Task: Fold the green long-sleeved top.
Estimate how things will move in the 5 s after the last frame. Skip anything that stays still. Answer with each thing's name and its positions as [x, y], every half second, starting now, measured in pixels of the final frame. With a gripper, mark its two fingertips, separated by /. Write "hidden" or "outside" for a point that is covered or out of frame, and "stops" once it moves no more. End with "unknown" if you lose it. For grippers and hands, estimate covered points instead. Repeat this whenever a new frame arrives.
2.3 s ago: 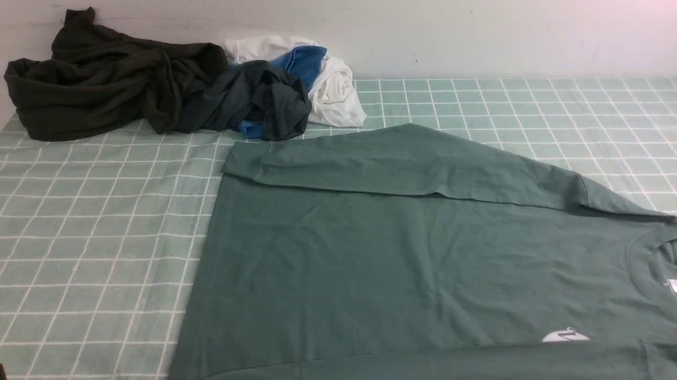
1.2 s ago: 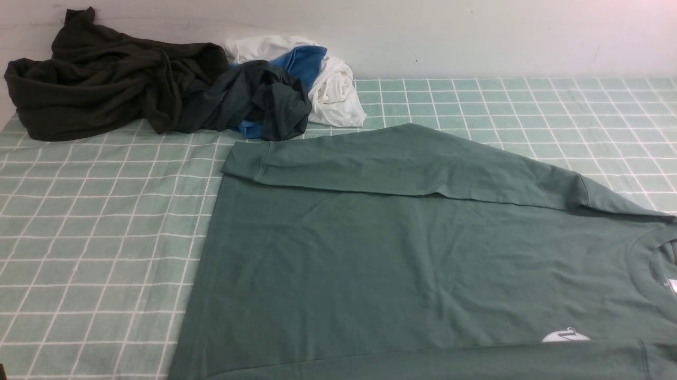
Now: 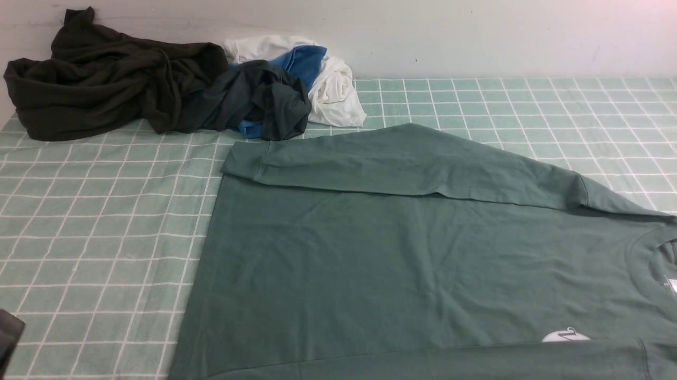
robot's left gripper: [16, 326]/[16, 326] [70, 305]/[71, 306] [196, 369]/outside outside [241, 223]/[242, 224] [228, 166]/[259, 184] [235, 156]/[264, 158] [250, 146]/[252, 147] [242, 146]/[260, 148] [251, 148]/[252, 148] [204, 135]/[205, 135]
robot's right gripper: outside outside [636, 366]/[636, 366] [632, 340]/[632, 340] [649, 331]/[649, 331] [652, 283]/[652, 283] [606, 269]/[606, 269] stops

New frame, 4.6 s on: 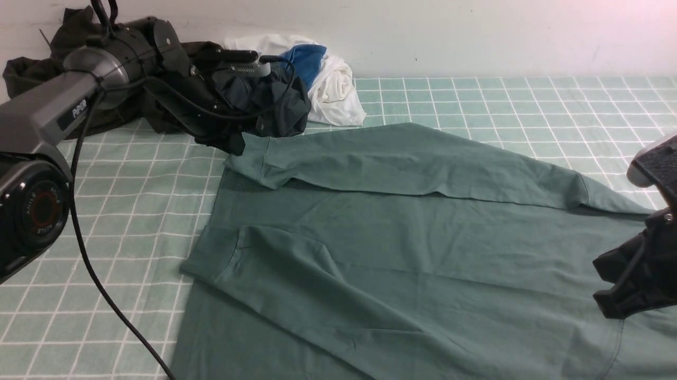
green long-sleeved top: [417, 274] [417, 281] [417, 286] [417, 286] [417, 286] [410, 288] [408, 288] [407, 288] [402, 280] [386, 242] [404, 206]
robot's left gripper: [249, 145]/[249, 146] [190, 185]/[191, 185] [154, 331]/[177, 341] outside outside outside outside outside outside [197, 183]/[198, 184] [236, 134]/[241, 139]
robot's right gripper: [605, 270]/[605, 270] [609, 269]/[609, 269] [599, 313]/[599, 313] outside [633, 377]/[633, 377] outside outside outside outside [528, 186]/[529, 183] [493, 151]/[498, 145]

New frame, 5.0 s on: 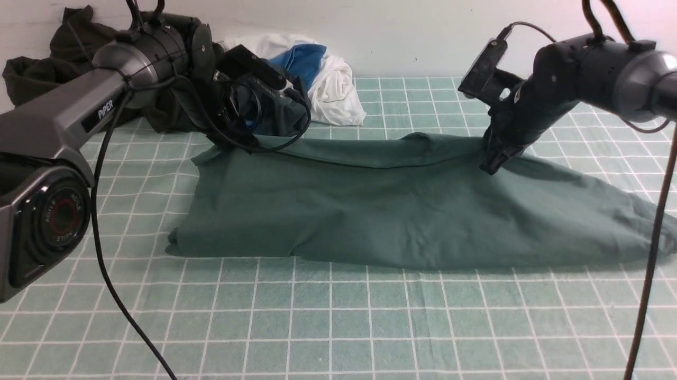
green long-sleeved top: [404, 206] [408, 212] [406, 215] [407, 216] [394, 217] [360, 217] [326, 217] [319, 217] stops
robot's left gripper: [236, 134]/[241, 139] [230, 130]/[255, 143] [235, 234]/[235, 234] [234, 234]/[234, 234] [199, 174]/[199, 174] outside outside outside outside stops
robot's right gripper: [493, 151]/[498, 145] [593, 182]/[623, 172] [650, 251]/outside [648, 253]/outside outside [333, 103]/[337, 101] [211, 198]/[237, 181] [354, 112]/[360, 107] [567, 151]/[567, 151] outside outside

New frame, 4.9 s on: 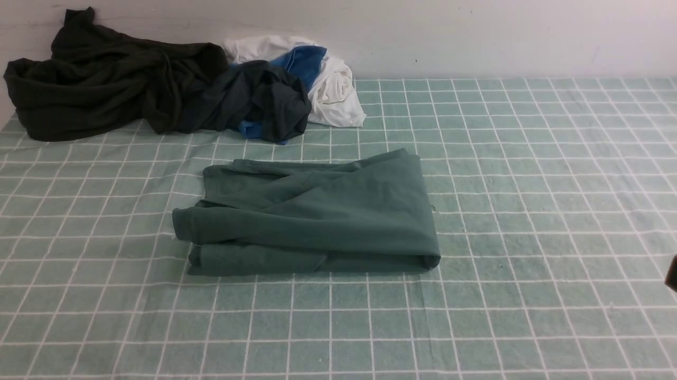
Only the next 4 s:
robot's left gripper: outside outside outside outside outside [2, 373]/[2, 373] stops

